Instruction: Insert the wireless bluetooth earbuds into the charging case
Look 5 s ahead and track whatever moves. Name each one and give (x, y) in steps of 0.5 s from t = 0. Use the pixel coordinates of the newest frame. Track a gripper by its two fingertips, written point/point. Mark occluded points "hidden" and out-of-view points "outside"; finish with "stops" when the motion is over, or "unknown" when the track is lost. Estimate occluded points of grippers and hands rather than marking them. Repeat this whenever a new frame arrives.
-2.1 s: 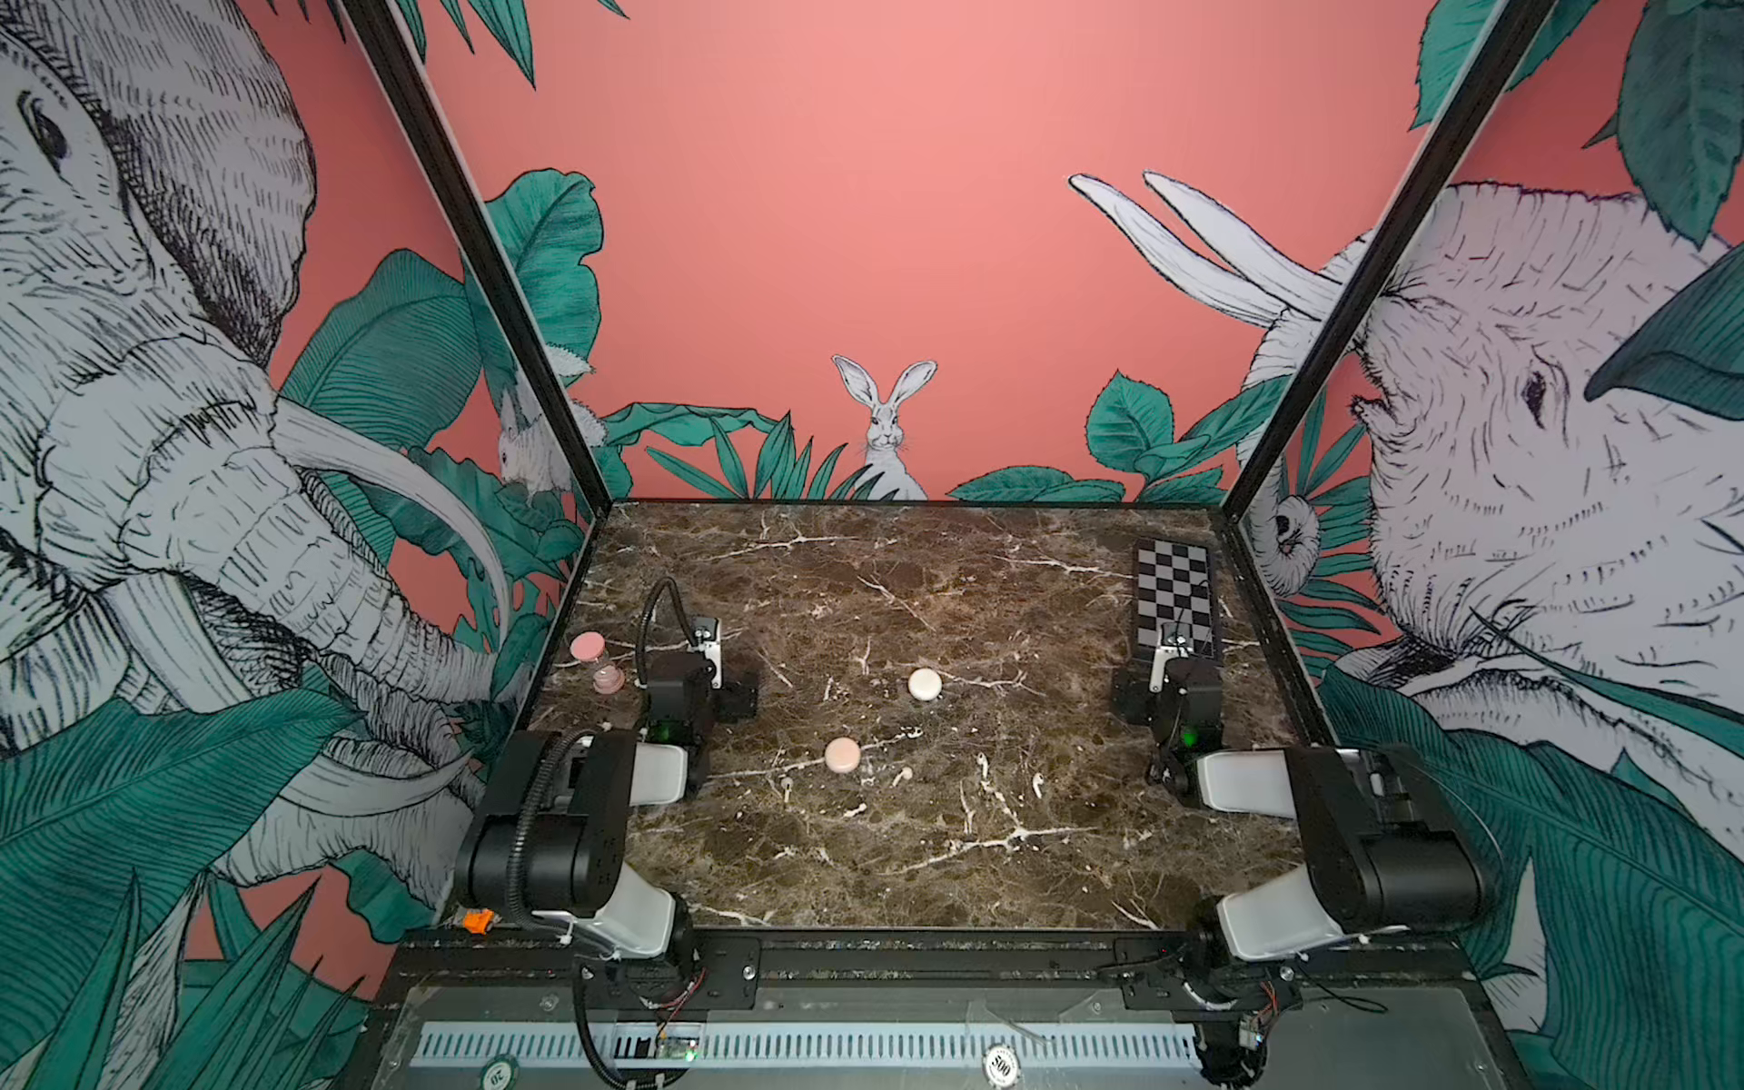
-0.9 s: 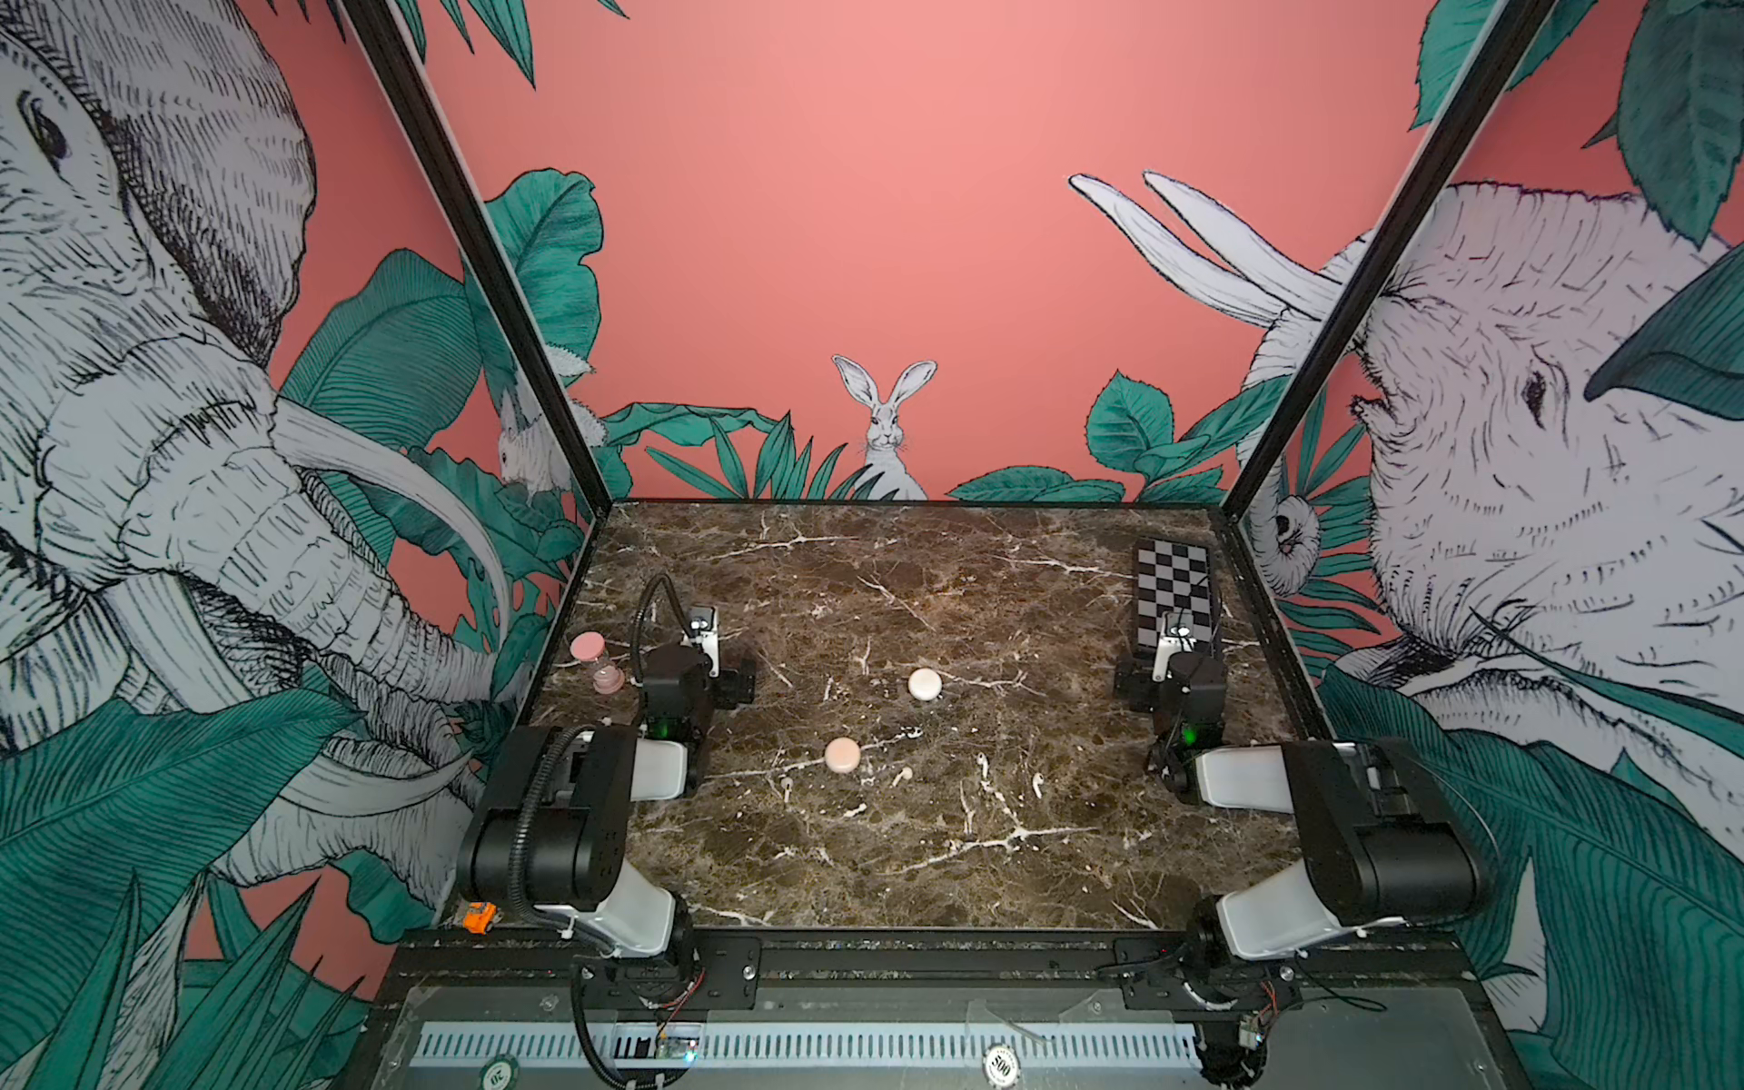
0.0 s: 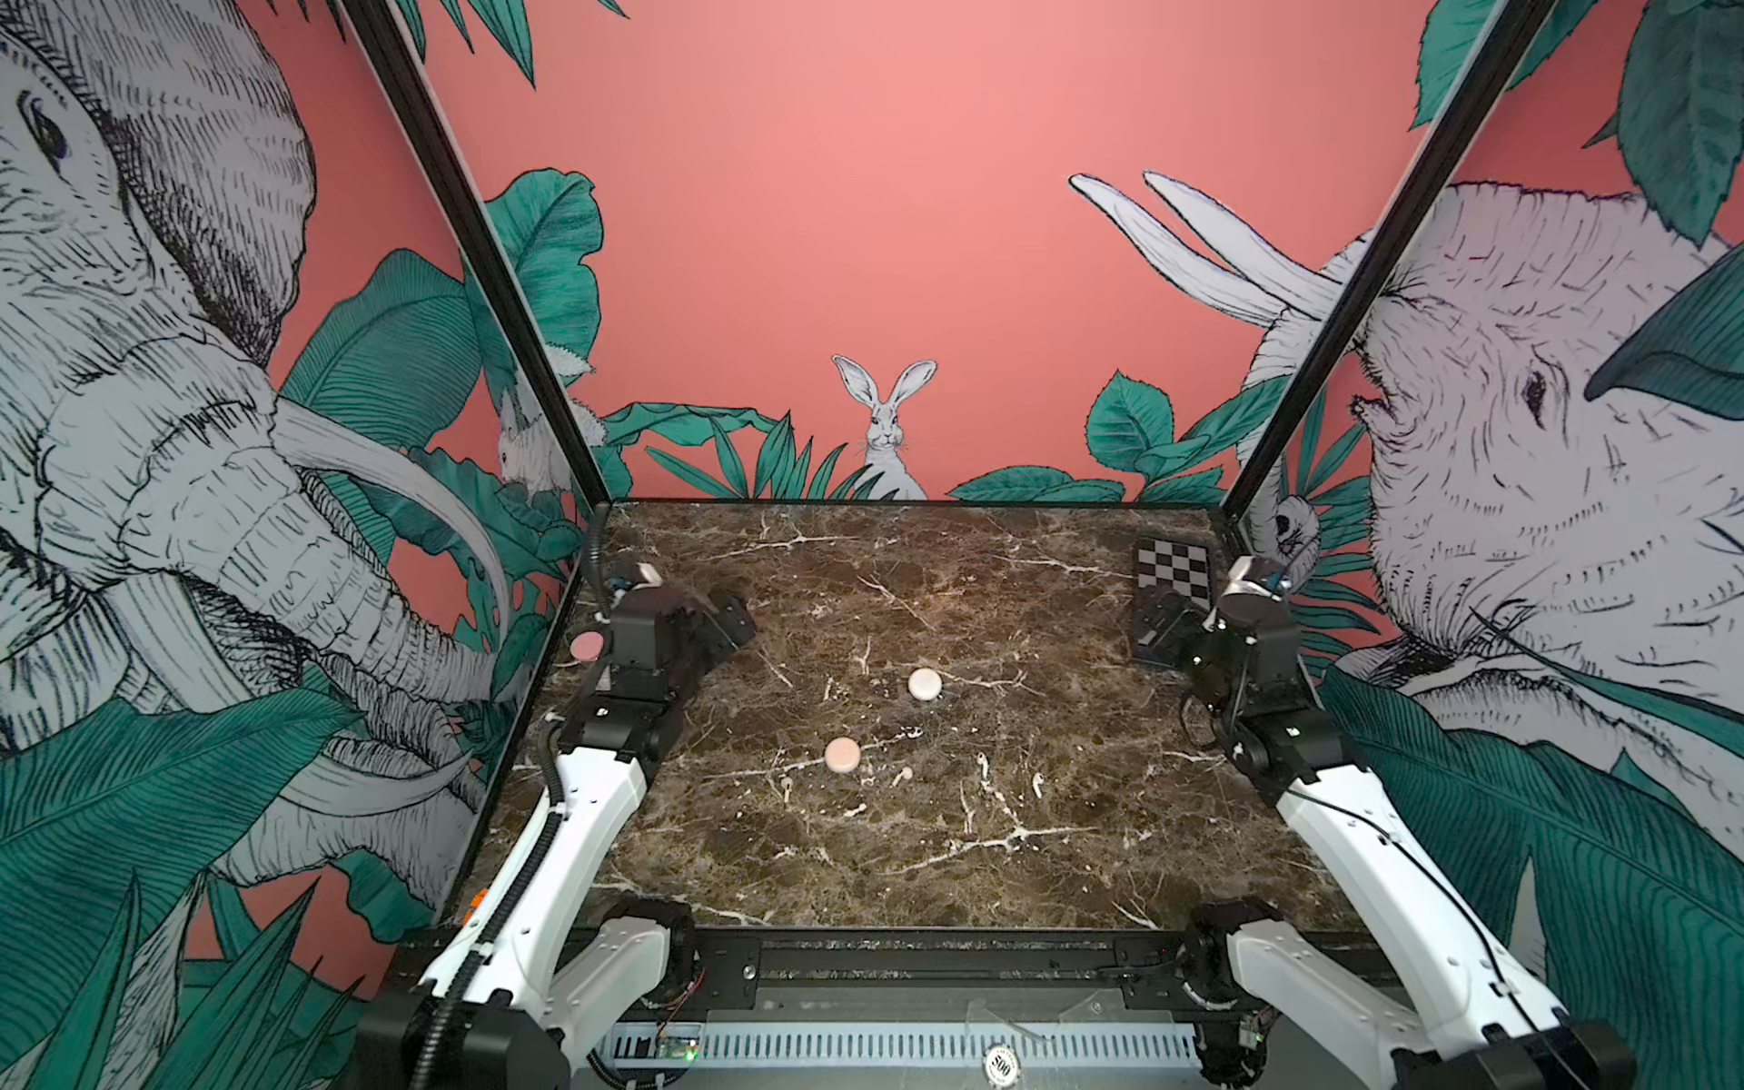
robot's left gripper: (688, 637)/(743, 597) (784, 718)/(854, 704) (809, 760)/(875, 755) (816, 761)/(872, 760) (814, 754)/(859, 752) (820, 757)/(859, 755) (823, 758)/(857, 758) (837, 721)/(870, 729) (861, 702)/(889, 727) (868, 722)/(888, 756) (883, 725)/(902, 762)
robot's right gripper: (1145, 590)/(1209, 625) (1096, 631)/(1169, 648) (1091, 650)/(1163, 664) (1084, 648)/(1156, 661) (1084, 646)/(1156, 658) (1085, 644)/(1156, 657) (1085, 648)/(1156, 660) (1071, 651)/(1140, 662) (983, 672)/(1035, 669) (932, 708)/(964, 701) (896, 730)/(919, 724)

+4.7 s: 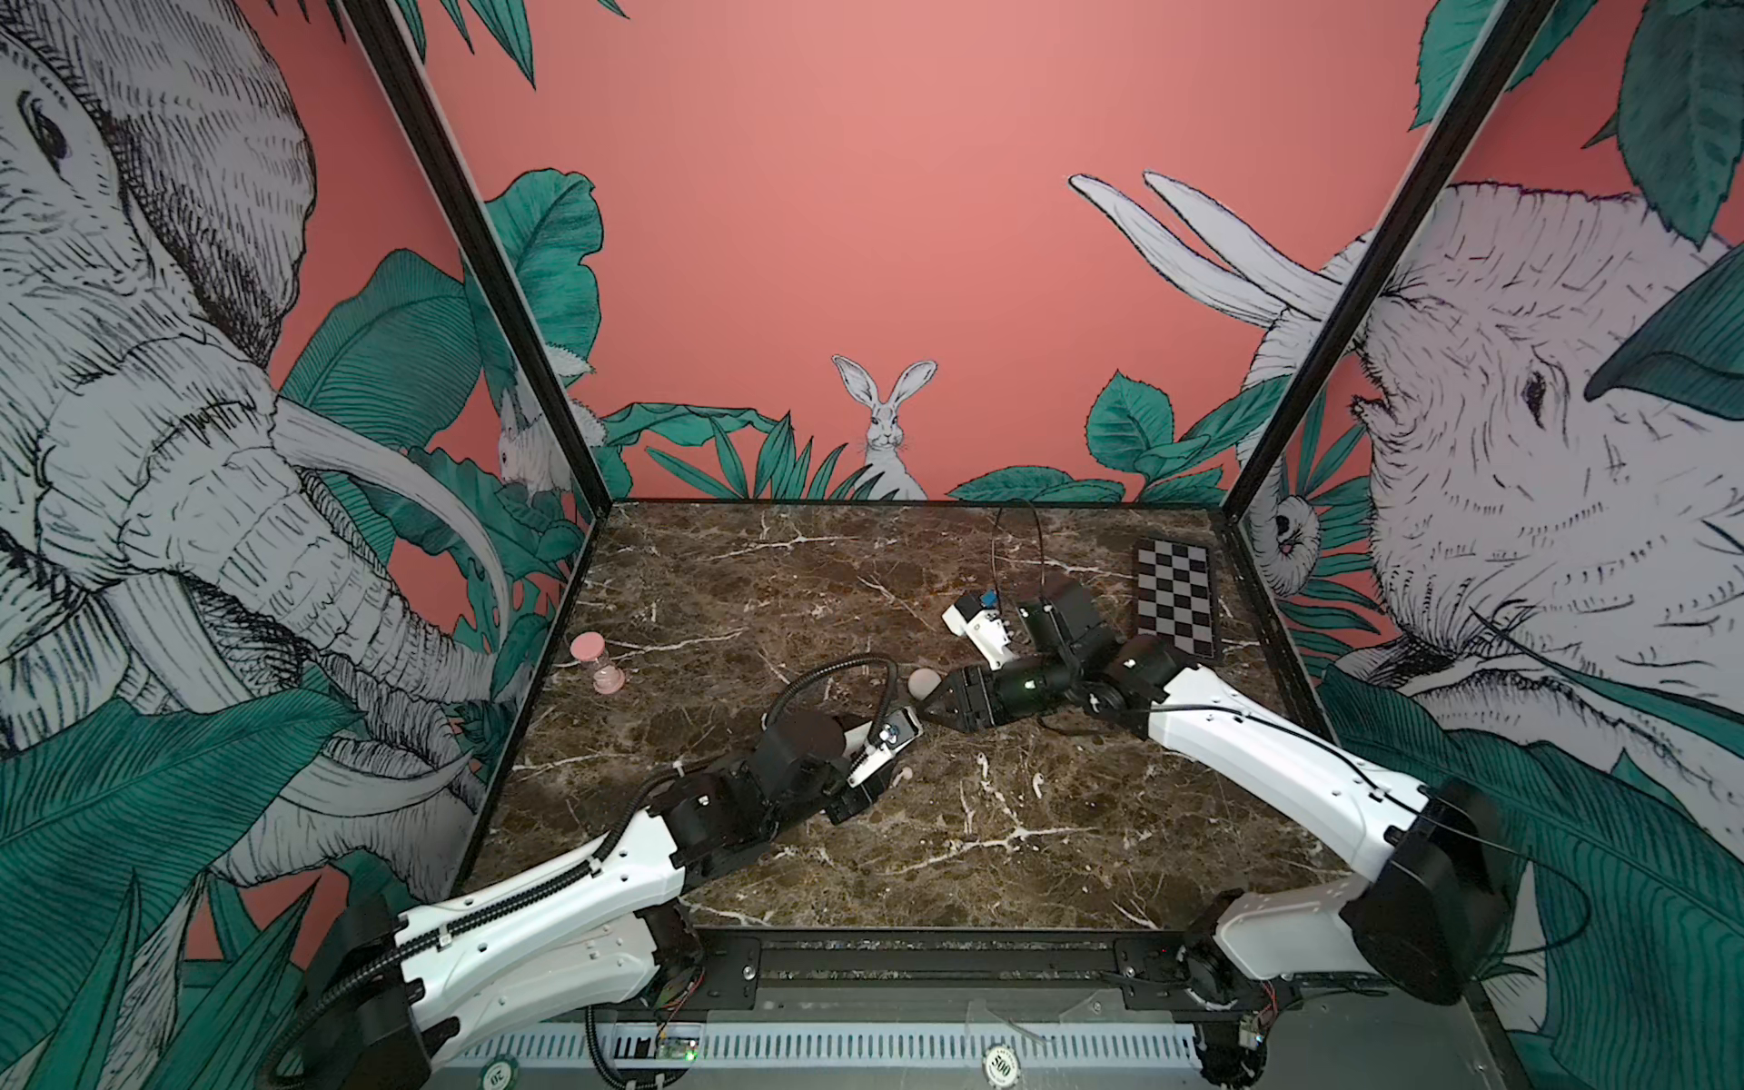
robot's left gripper: (874, 723)/(894, 758) (885, 727)/(903, 764) (883, 726)/(901, 762) (876, 727)/(895, 763) (872, 728)/(891, 763) (876, 725)/(898, 759) (885, 726)/(906, 761) (881, 724)/(905, 762) (876, 699)/(919, 774) (906, 733)/(930, 776) (928, 740)/(935, 758)
robot's right gripper: (918, 713)/(945, 708) (889, 736)/(910, 730) (881, 746)/(898, 741) (880, 749)/(895, 746) (875, 747)/(891, 743) (879, 751)/(896, 745) (882, 751)/(891, 748) (880, 750)/(888, 747) (922, 716)/(930, 713) (940, 732)/(945, 725) (936, 750)/(938, 741)

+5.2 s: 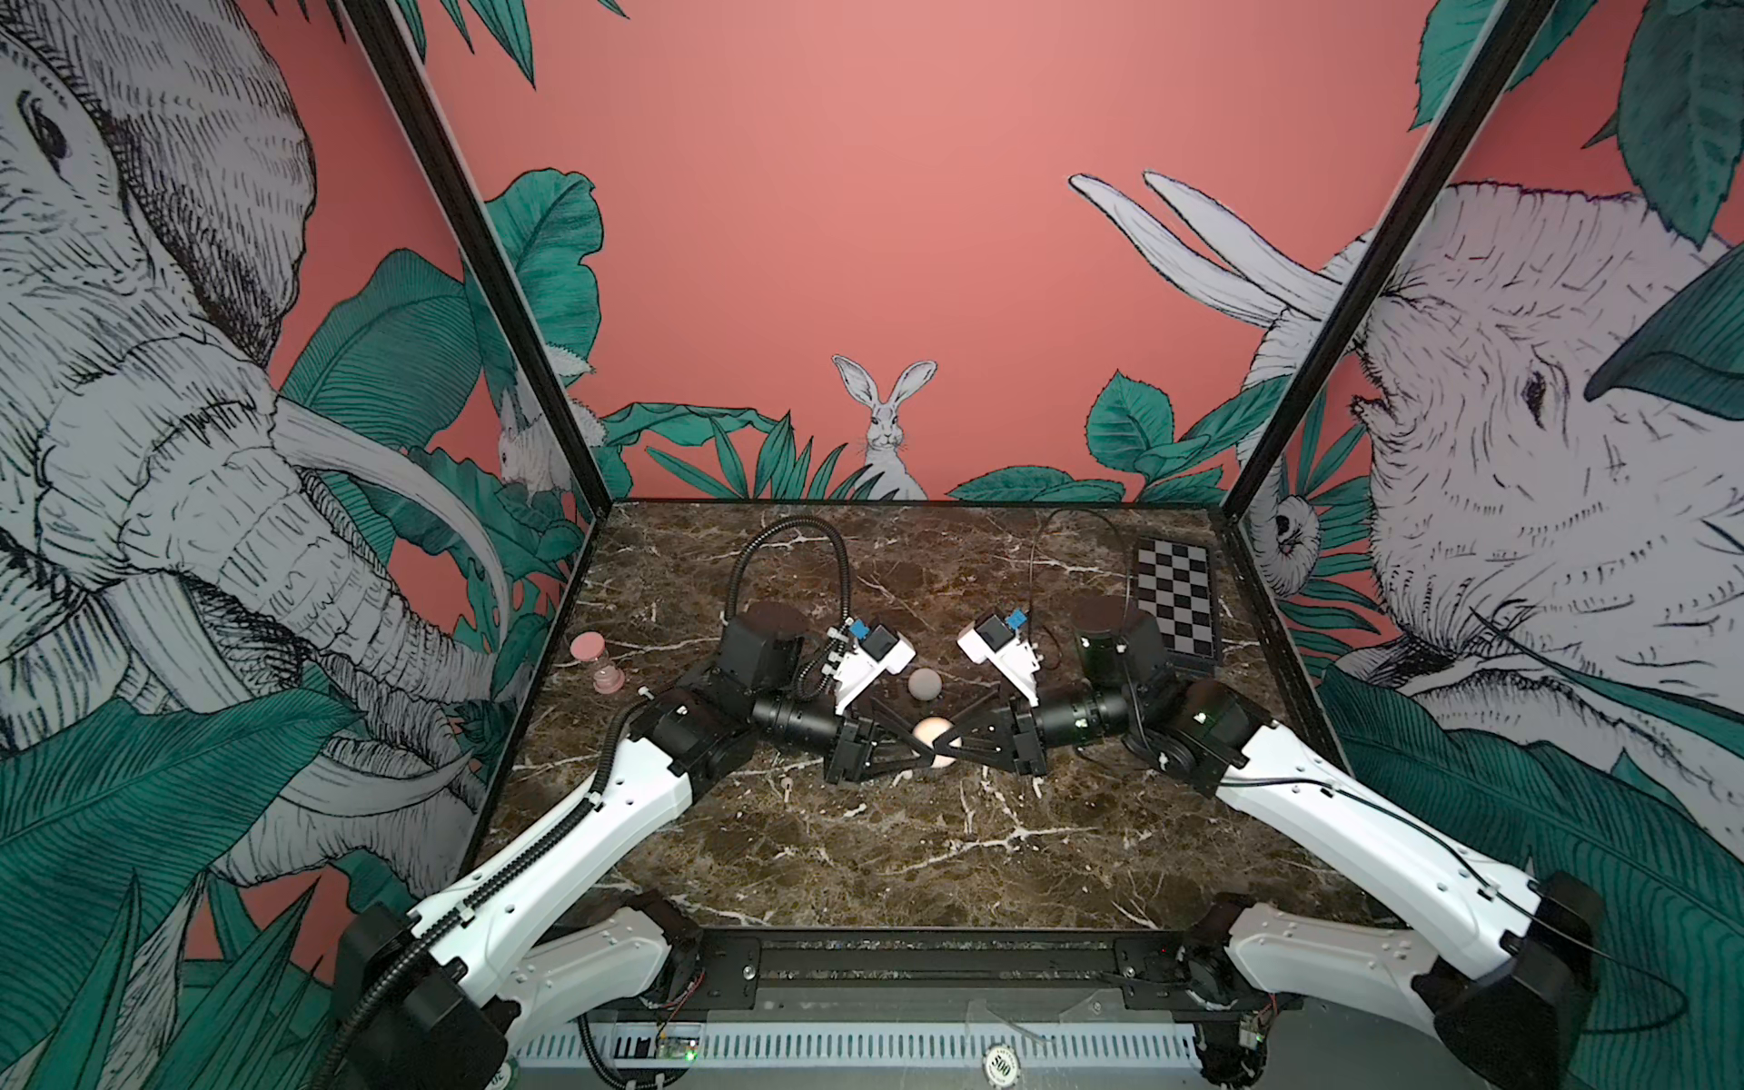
pink round charging case: (935, 741) (932, 744) (916, 738) (900, 732) (896, 739) (895, 750) (894, 760) (894, 766) (869, 744) (801, 711) (768, 702)
robot's left gripper: (929, 747)/(933, 760) (929, 755)/(932, 763) (929, 749)/(932, 757) (894, 732)/(901, 745) (888, 760)/(893, 773) (889, 769)/(893, 783) (890, 770)/(894, 783) (892, 777)/(894, 792) (867, 752)/(873, 768) (808, 709)/(820, 723) (769, 702)/(783, 716)
robot's right gripper: (935, 750)/(937, 741) (931, 753)/(933, 744) (921, 771)/(929, 737) (946, 766)/(966, 705) (912, 803)/(941, 719) (906, 775)/(946, 694) (908, 766)/(951, 687) (910, 753)/(957, 675) (924, 732)/(977, 659) (932, 648)/(991, 641) (838, 713)/(895, 717)

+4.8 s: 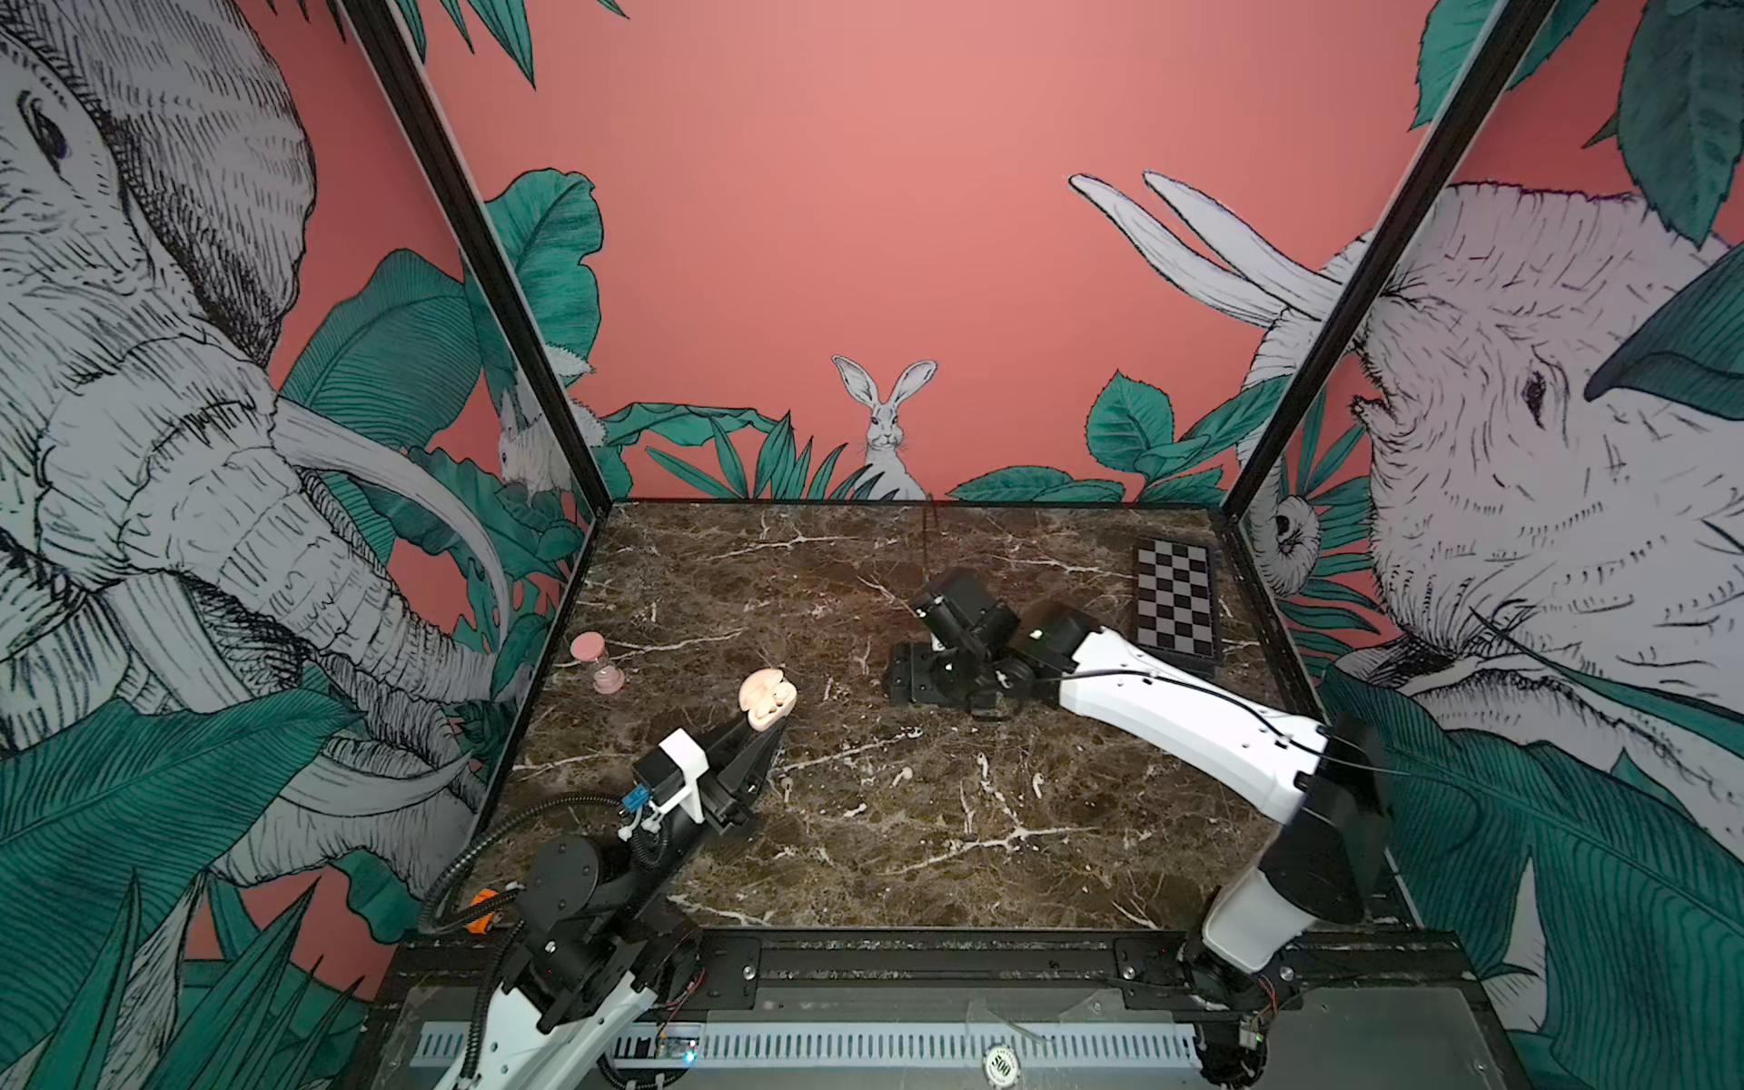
pink round charging case: (766, 698) (771, 708) (782, 719) (791, 728) (793, 730) (793, 730) (793, 730) (793, 730) (795, 730) (802, 727) (810, 717)
robot's left gripper: (773, 702)/(787, 715) (777, 710)/(791, 724) (790, 724)/(802, 739) (797, 730)/(808, 747) (799, 732)/(810, 749) (799, 733)/(810, 749) (799, 733)/(811, 750) (799, 733)/(811, 749) (799, 733)/(811, 749) (806, 731)/(817, 747) (814, 723)/(824, 739)
robot's right gripper: (883, 686)/(941, 689) (800, 746)/(851, 749) (766, 772)/(802, 771) (774, 781)/(800, 780) (775, 781)/(794, 780) (777, 783)/(794, 783) (780, 785)/(796, 784) (782, 785)/(793, 784) (824, 777)/(832, 777) (859, 771)/(867, 771) (874, 762)/(882, 761)

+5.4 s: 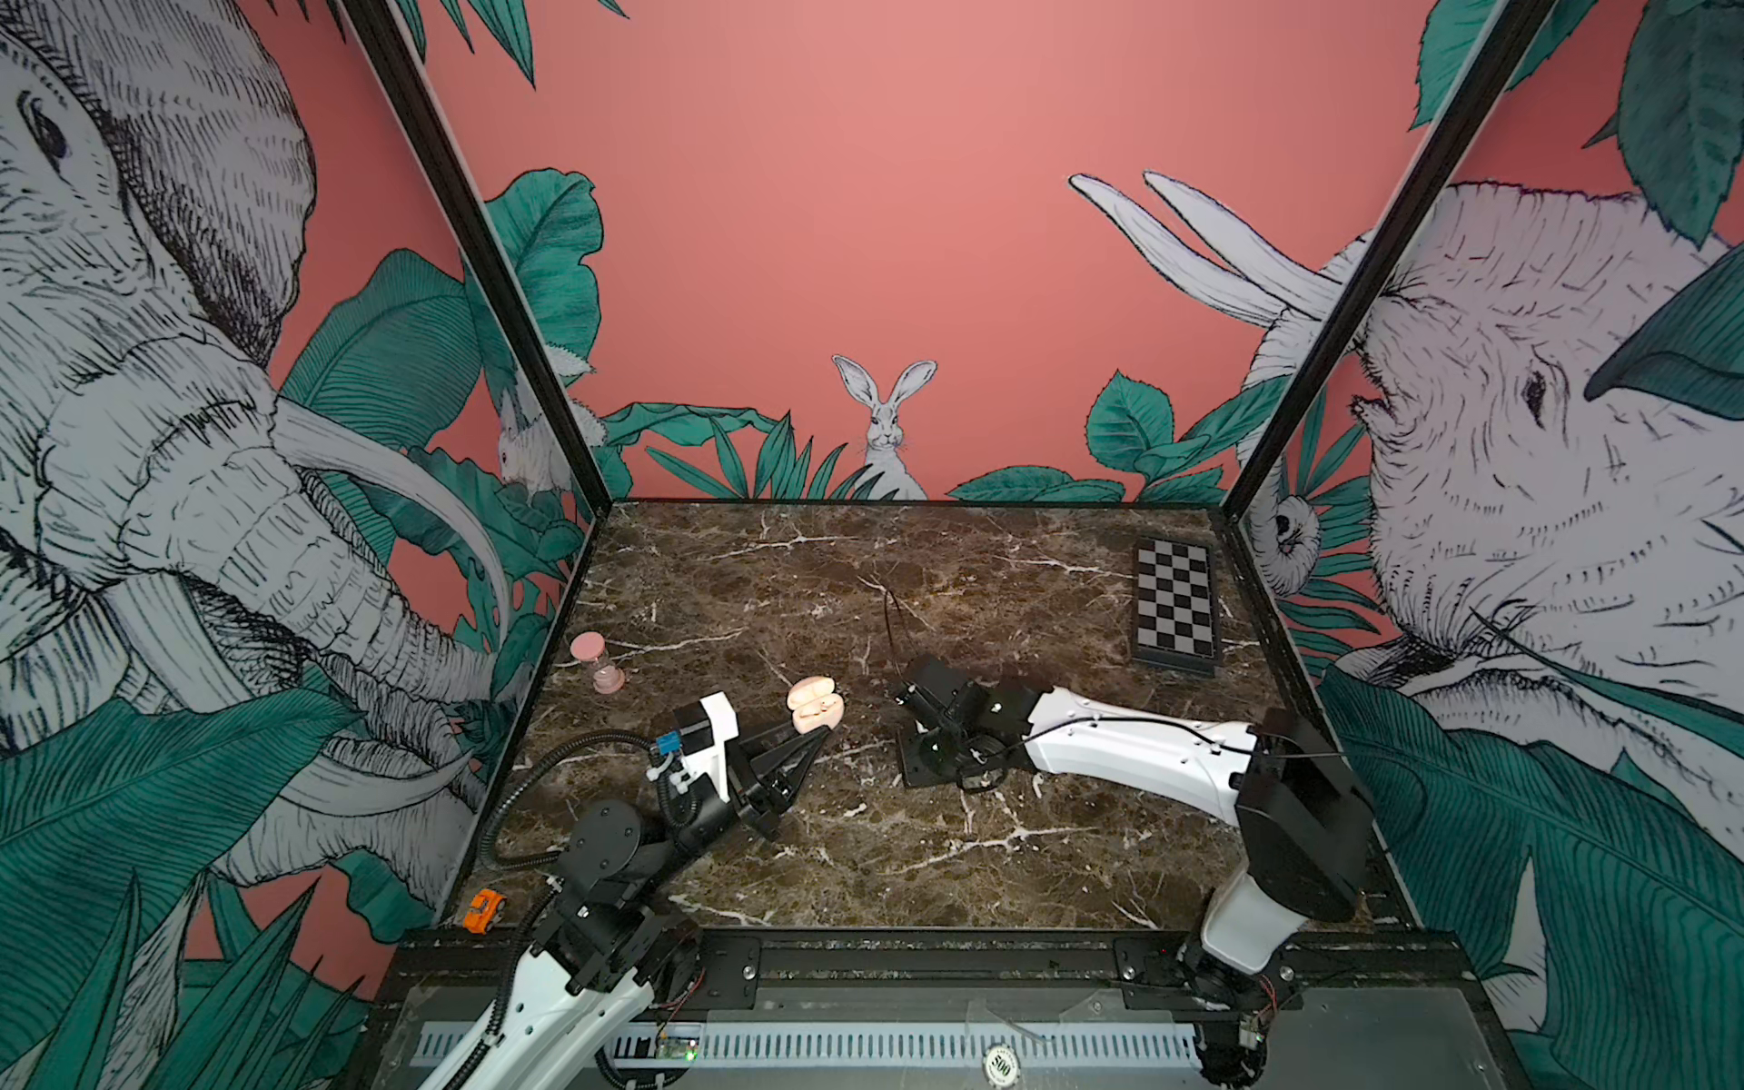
pink round charging case: (815, 706) (857, 728) (870, 734) (894, 760) (900, 767) (906, 773) stops
robot's left gripper: (822, 714)/(830, 726) (861, 739)/(870, 749) (871, 745)/(880, 754) (893, 772)/(902, 783) (905, 780)/(912, 792) stops
robot's right gripper: (907, 767)/(914, 766) (930, 771)/(937, 769) (942, 747)/(950, 744) (950, 731)/(957, 727) (940, 727)/(946, 723) (915, 747)/(921, 741) (909, 757)/(914, 752) (904, 765)/(909, 759) stops

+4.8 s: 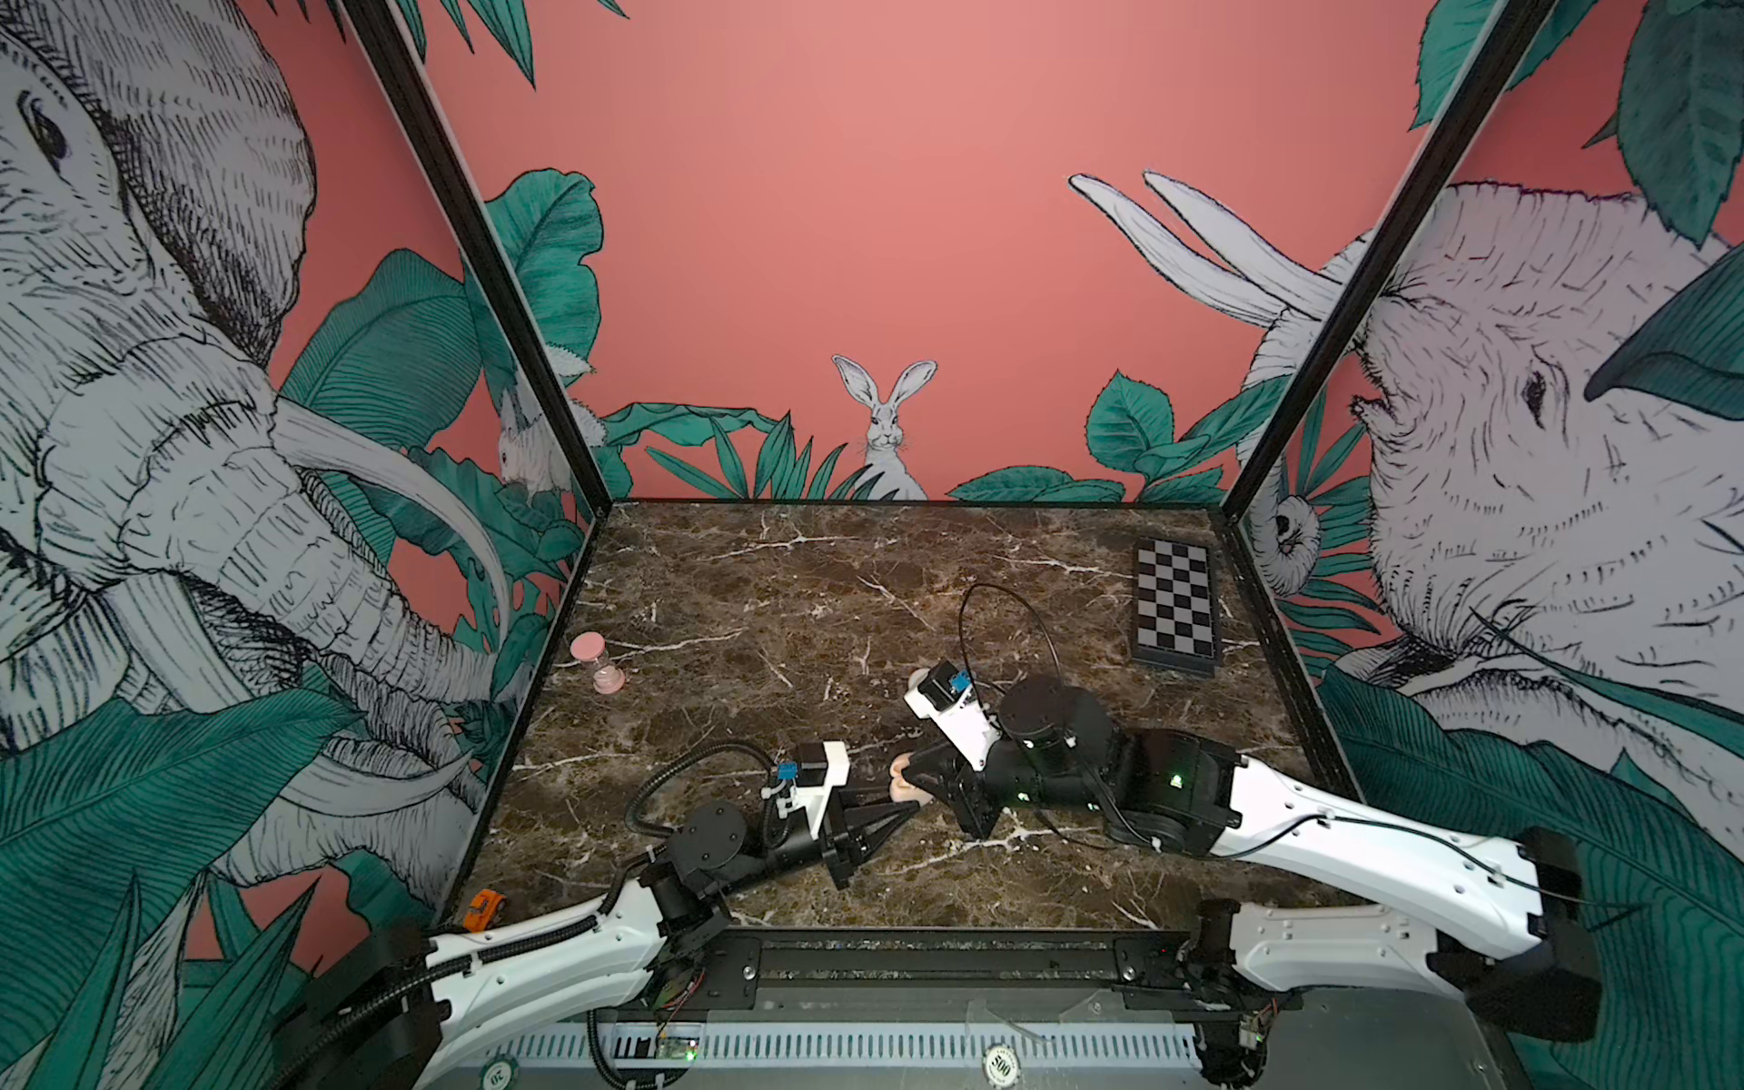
pink round charging case: (910, 779) (910, 779) (910, 779) (910, 779) (910, 779) (911, 779) (916, 774) (930, 739) (931, 716) (882, 742) (869, 749)
small wireless earbud: hidden hidden hidden hidden hidden hidden (919, 780) (933, 745) (937, 721) (888, 747) (875, 755)
robot's left gripper: (912, 788)/(917, 802) (912, 788)/(917, 802) (912, 788)/(917, 803) (913, 789)/(918, 803) (913, 789)/(918, 804) (913, 789)/(918, 804) (918, 785)/(923, 800) (925, 741)/(930, 759) (928, 722)/(933, 739) (876, 746)/(883, 765) (866, 753)/(873, 771)
robot's right gripper: (903, 778)/(908, 770) (902, 781)/(909, 771) (902, 783)/(909, 772) (898, 791)/(907, 776) (895, 797)/(907, 776) (892, 800)/(911, 766) (922, 759)/(971, 696) (1005, 661)/(1074, 640) (1021, 666)/(1091, 673) (985, 713)/(1050, 719) (944, 762)/(1003, 759)

